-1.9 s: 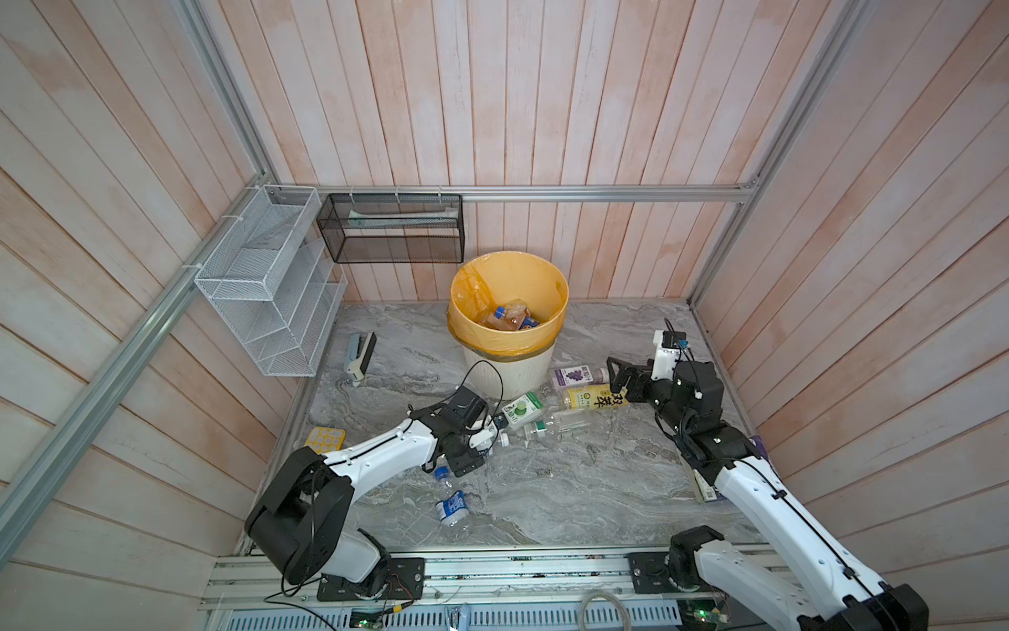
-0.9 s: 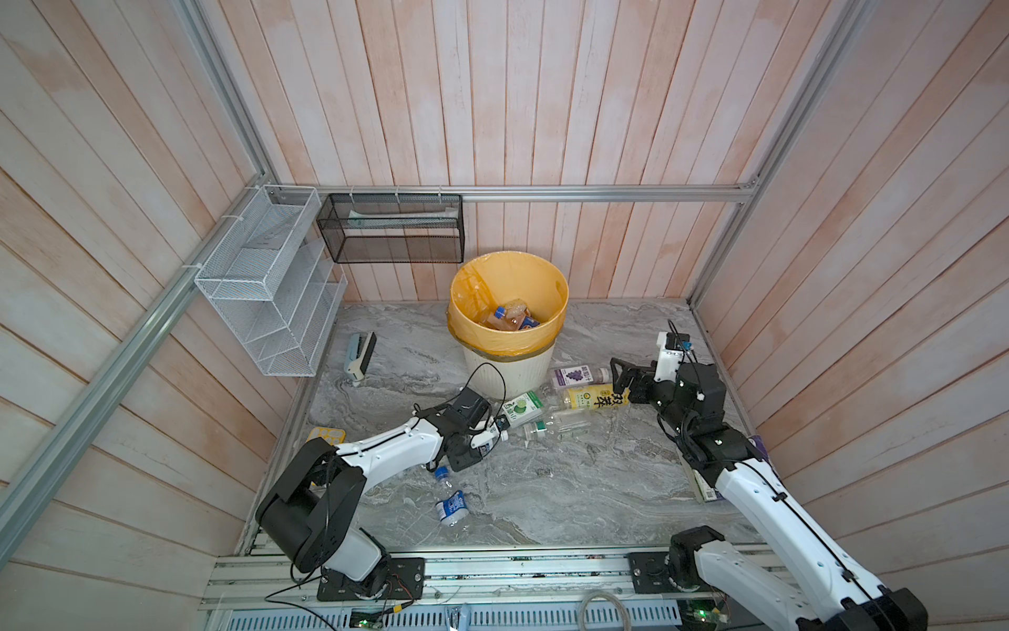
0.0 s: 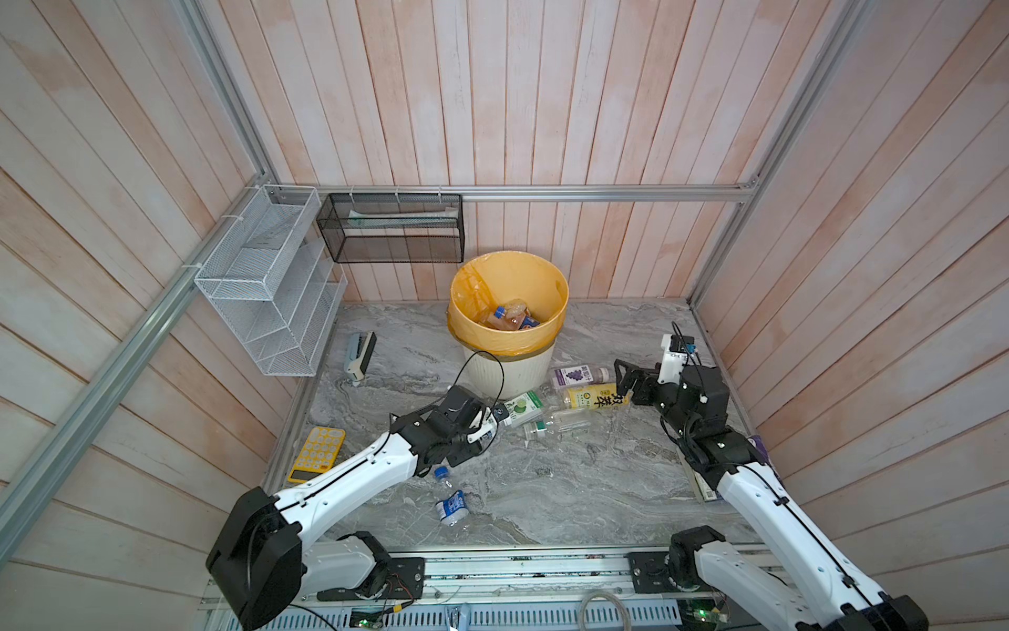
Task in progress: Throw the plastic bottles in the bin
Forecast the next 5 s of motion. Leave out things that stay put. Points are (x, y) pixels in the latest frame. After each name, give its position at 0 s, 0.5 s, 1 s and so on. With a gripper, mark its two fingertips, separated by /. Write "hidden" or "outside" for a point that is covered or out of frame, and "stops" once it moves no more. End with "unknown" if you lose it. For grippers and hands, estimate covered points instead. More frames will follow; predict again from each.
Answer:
white-capped clear bottle: (476, 431) (456, 383) (441, 336) (499, 322) (521, 316) stops
blue-label water bottle: (449, 497) (449, 497) (449, 497) (449, 497) (449, 497) (449, 497) (449, 497) hidden hidden (539, 406) (564, 293)
left gripper: (465, 426)/(481, 446) (437, 386)/(460, 405) (423, 344)/(459, 353) (456, 290)/(496, 289) (435, 299)/(478, 295) (385, 331)/(428, 327) (347, 340)/(381, 334) (343, 352)/(374, 348) (352, 361)/(385, 358) (374, 372)/(410, 368) (414, 388)/(449, 387)
right gripper: (615, 360)/(618, 394) (616, 363)/(620, 398) (613, 377)/(618, 412) (611, 383)/(617, 416) (595, 389)/(605, 421) (544, 418)/(550, 449) (462, 471)/(456, 502) (442, 481)/(443, 512) (483, 462)/(473, 484) (555, 410)/(525, 417) (577, 301)/(543, 301)

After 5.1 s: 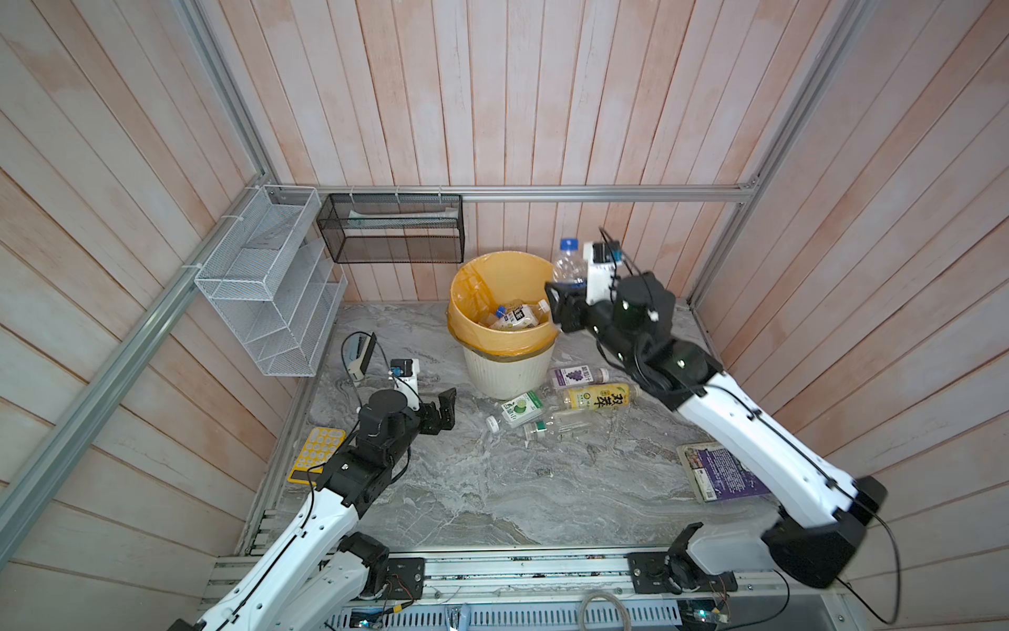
blue-label water bottle: (568, 278) (487, 311) stops
green-capped clear bottle: (566, 421) (566, 421) (566, 421) (566, 421) hidden hidden hidden (569, 428) (468, 376) (504, 319) (504, 319)
left gripper: (419, 390)/(454, 390) (427, 393)/(460, 393) (476, 420)/(500, 431) (540, 425)/(561, 446) (575, 428)/(593, 453) (574, 429)/(588, 454) (573, 430)/(585, 454) (566, 421)/(580, 442) (446, 376)/(487, 382) (484, 270)/(527, 267) (479, 299)/(520, 303)
right gripper: (580, 287)/(545, 286) (563, 282)/(533, 282) (629, 355)/(610, 350) (645, 386)/(635, 402) (648, 393)/(640, 415) (646, 393)/(639, 415) (647, 392)/(639, 415) (648, 390)/(642, 413) (640, 390)/(637, 415) (628, 385)/(632, 412) (629, 386)/(632, 413)

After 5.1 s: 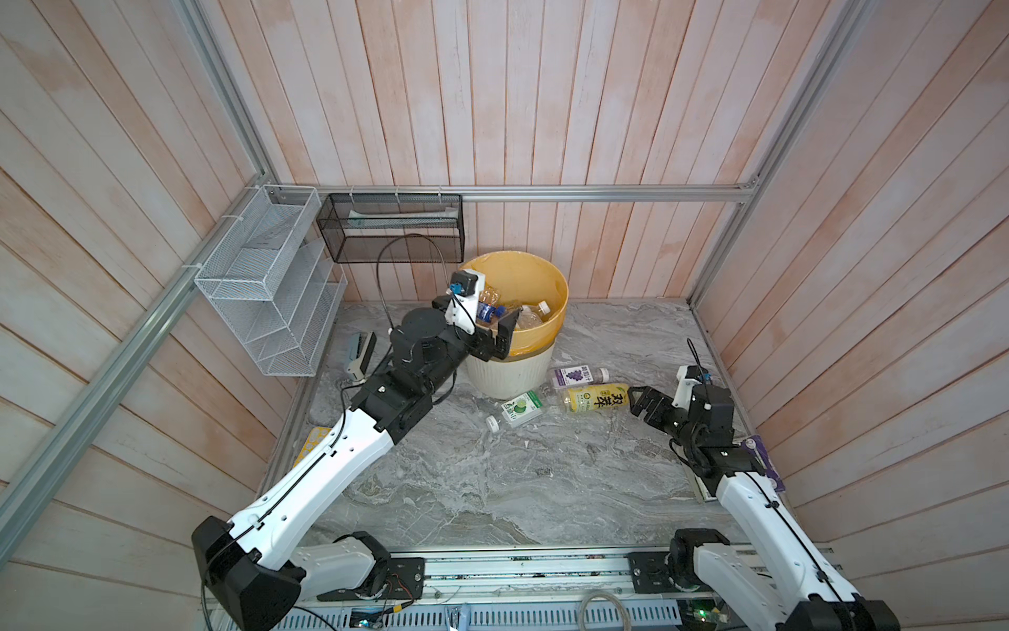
green-label square bottle: (517, 412) (517, 412) (518, 412) (524, 416) (530, 426) (522, 436) (514, 444) (508, 451) (508, 448) (488, 387) (483, 288)
left gripper: (478, 304)/(519, 311) (504, 395)/(530, 410) (514, 408)/(535, 428) (523, 413)/(543, 433) (535, 417)/(555, 435) (535, 418)/(557, 431) (520, 433)/(542, 445) (508, 444)/(530, 455) (508, 438)/(531, 449) (473, 386)/(507, 392) (463, 289)/(500, 289)

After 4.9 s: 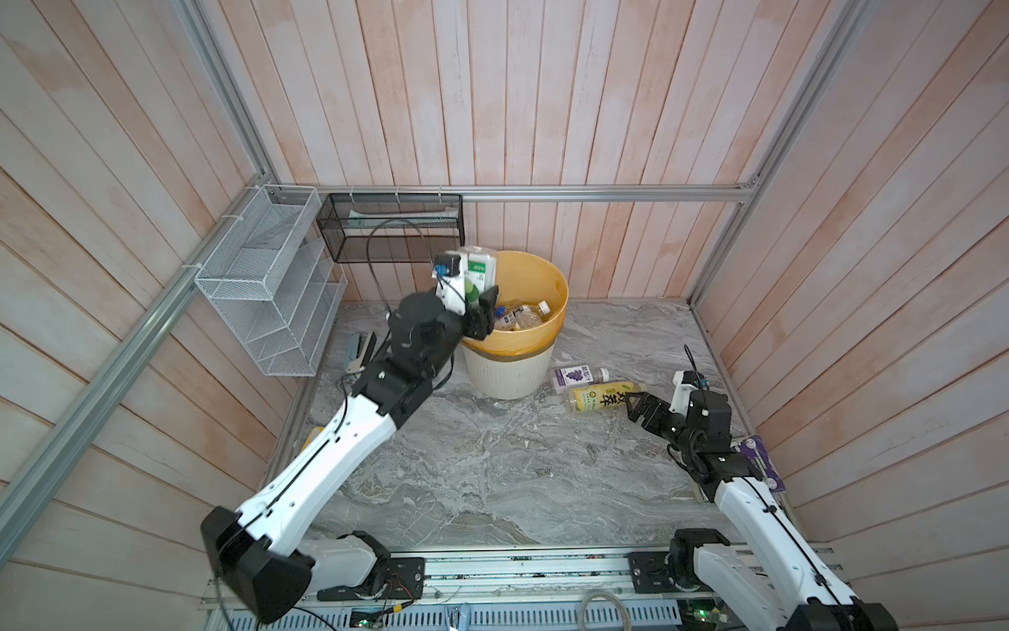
green-label square bottle: (478, 281) (503, 319) stops
yellow bottle: (605, 396) (605, 396) (605, 396) (605, 396) (610, 400) (622, 409) (652, 384) (637, 306) (515, 289) stops
left gripper: (460, 289)/(497, 289) (476, 290)/(515, 290) (467, 352)/(502, 355) (453, 371)/(486, 374) (450, 379)/(483, 382) (448, 380)/(480, 383) (436, 374)/(469, 374) (429, 379)/(462, 375) (441, 390)/(473, 390) (440, 386)/(471, 385) (456, 394)/(486, 397)
right gripper: (626, 394)/(629, 418) (626, 398)/(631, 421) (613, 397)/(616, 419) (608, 389)/(611, 410) (607, 386)/(614, 408) (612, 395)/(628, 417) (641, 380)/(661, 396) (624, 303)/(643, 328) (539, 243)/(553, 268) (590, 284)/(598, 308) (587, 339)/(586, 360)

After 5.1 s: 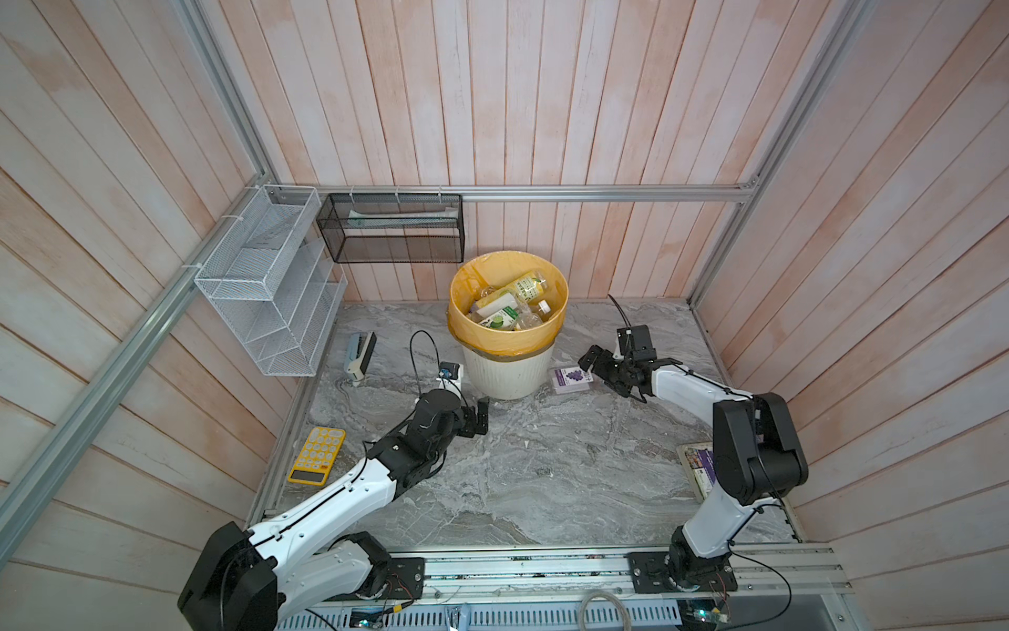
purple grape-label bottle: (579, 377) (578, 376) (583, 380) (594, 387) (596, 382) (598, 393) (598, 394) (599, 393) (617, 360) (579, 325) (480, 306)
left gripper: (459, 396)/(489, 399) (458, 399)/(488, 402) (456, 401)/(486, 404) (455, 402)/(485, 405) (451, 404)/(481, 406) (444, 401)/(475, 402) (440, 400)/(472, 400) (437, 399)/(470, 398) (424, 396)/(458, 393) (420, 398)/(454, 394) (430, 405)/(462, 403)
right gripper: (587, 350)/(583, 371) (574, 352)/(577, 374) (570, 354)/(574, 375) (577, 365)/(581, 387) (584, 373)/(584, 397) (601, 376)/(602, 401) (604, 377)/(606, 402) (596, 390)/(594, 415) (609, 367)/(618, 391) (585, 325)/(601, 349) (534, 286)/(547, 313)

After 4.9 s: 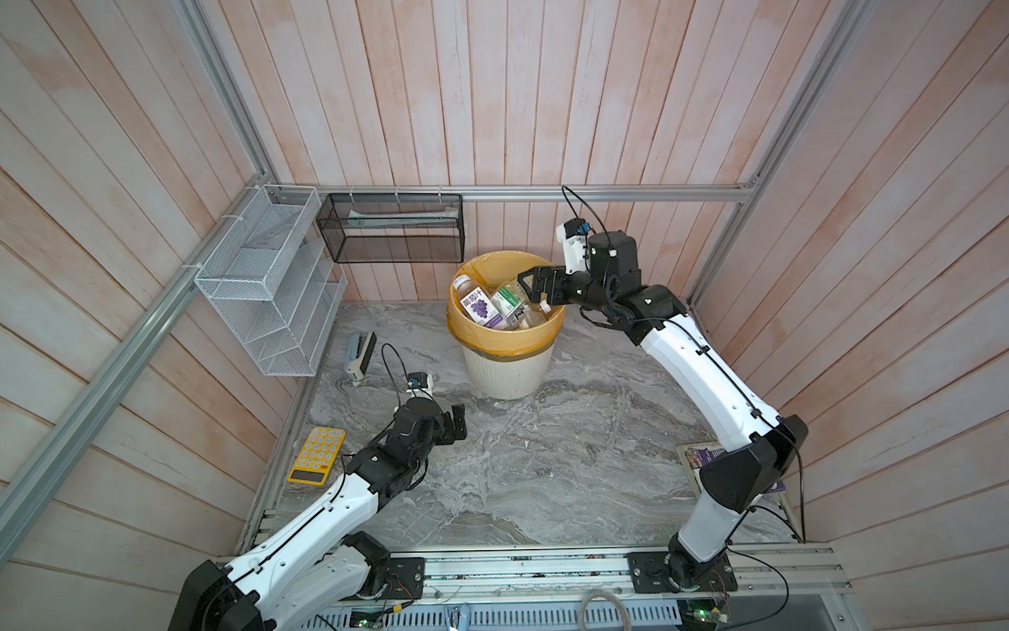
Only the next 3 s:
left gripper: (432, 405)/(464, 404) (421, 401)/(454, 399) (388, 398)/(425, 394) (362, 399)/(406, 391) (352, 407)/(394, 391) (360, 388)/(405, 382) (363, 380)/(408, 375)
right gripper: (519, 276)/(534, 301) (596, 327)/(599, 359) (634, 392)/(627, 424) (647, 389)/(637, 421) (634, 379)/(629, 410) stops

